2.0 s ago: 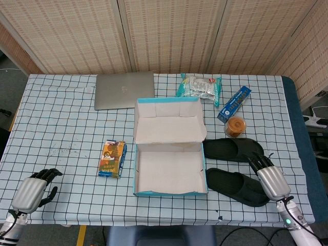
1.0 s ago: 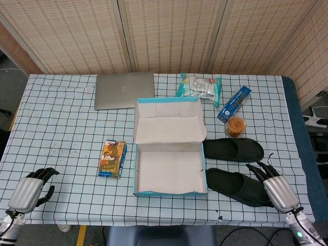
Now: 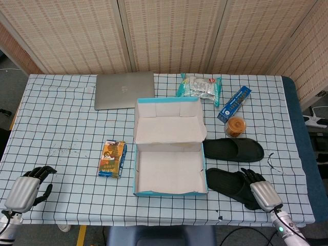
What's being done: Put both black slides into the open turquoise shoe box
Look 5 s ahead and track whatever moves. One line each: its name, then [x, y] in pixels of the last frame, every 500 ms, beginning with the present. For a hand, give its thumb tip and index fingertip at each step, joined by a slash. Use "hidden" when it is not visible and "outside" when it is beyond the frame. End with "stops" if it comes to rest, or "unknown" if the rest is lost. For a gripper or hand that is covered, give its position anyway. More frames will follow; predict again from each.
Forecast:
black slide sandal: [238, 187] [235, 181] [237, 179] [233, 177] [205, 175] [177, 177] [172, 176] [165, 176] [166, 182] [168, 179] [168, 179]
open turquoise shoe box: [170, 147] [168, 146] [167, 146] [167, 146] [167, 146] [167, 146] [167, 145] [166, 146] [163, 149] stops
right robot hand: [245, 206]/[237, 172] [243, 196]/[238, 170] [249, 195]/[243, 167] [246, 193]/[240, 165] [216, 188]/[210, 163] [186, 183]/[179, 162] [177, 180]/[171, 160] [172, 178]/[165, 160] [174, 179]/[166, 164] [180, 173]/[165, 151] [197, 176]/[179, 144]

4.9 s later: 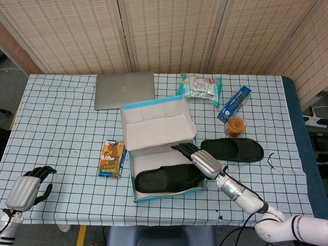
black slide sandal: [233, 150] [233, 150] [233, 150] [233, 150] [233, 149] [232, 150] [232, 151] [235, 148] [217, 148] [176, 153] [159, 157]
right robot hand: [191, 180]/[171, 147] [222, 162]/[213, 131] [233, 159]/[226, 128] [231, 163]/[224, 132] [231, 168]/[226, 136] [234, 169]/[229, 139] [234, 165]/[229, 141] [237, 161]/[233, 138] [223, 166]/[216, 140] [185, 171]/[175, 147] [166, 172]/[156, 150]

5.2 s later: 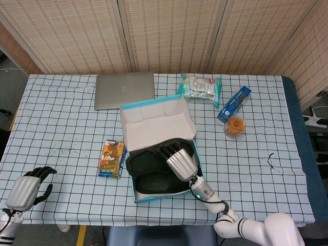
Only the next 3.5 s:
black slide sandal: [168, 179] [172, 178] [172, 179] [171, 183] [172, 183] [172, 183] [174, 181] [177, 179]
black slide sandal: [160, 158] [167, 156] [167, 158] [165, 160] [165, 160] [165, 160] [168, 160] [170, 159]
right robot hand: [165, 173]/[156, 150] [169, 170]/[162, 149] [170, 171]/[163, 148] [168, 171]/[160, 145] [160, 175]/[153, 158] [153, 178]/[146, 167] stops

